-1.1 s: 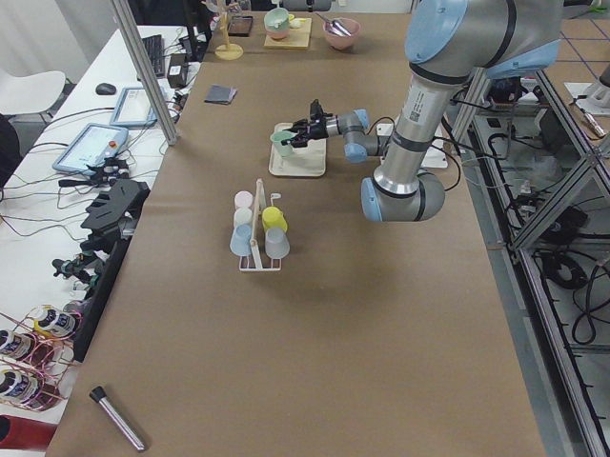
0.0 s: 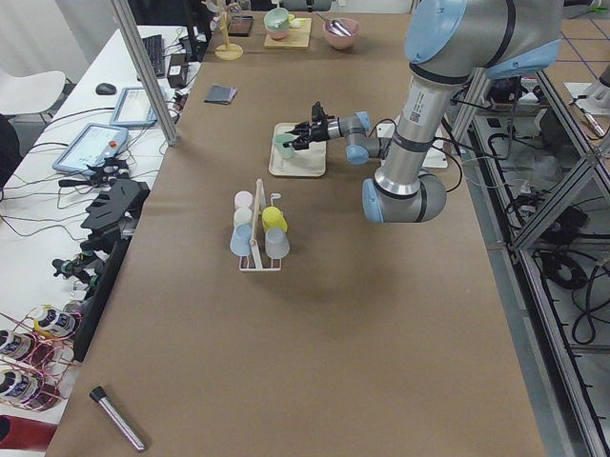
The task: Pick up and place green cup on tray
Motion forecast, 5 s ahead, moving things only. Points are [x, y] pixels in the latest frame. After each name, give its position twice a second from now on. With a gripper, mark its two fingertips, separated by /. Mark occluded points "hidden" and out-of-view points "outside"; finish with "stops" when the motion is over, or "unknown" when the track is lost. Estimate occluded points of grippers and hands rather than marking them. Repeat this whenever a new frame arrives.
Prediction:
robot's left gripper: [284, 146]/[285, 136] [286, 147]/[288, 133] [286, 142]/[288, 128] [285, 134]/[288, 117] [282, 138]/[286, 121] [270, 151]/[277, 133] [238, 179]/[247, 158] [211, 226]/[218, 199] [220, 266]/[220, 234] [237, 287]/[237, 256] [249, 307]/[248, 275]

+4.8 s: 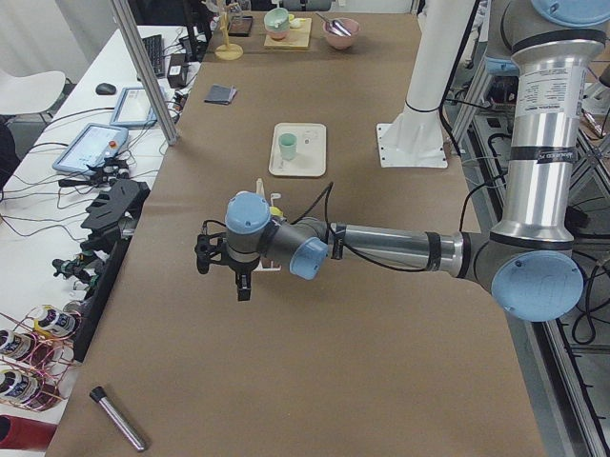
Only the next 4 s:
robot's left gripper: [244, 298]/[243, 267] [255, 313]/[253, 282] [243, 322]/[241, 288] [238, 330]/[237, 295] [248, 336]/[248, 299] [252, 326]/[253, 292] [249, 316]/[252, 283] [247, 328]/[248, 295] [246, 333]/[247, 301]

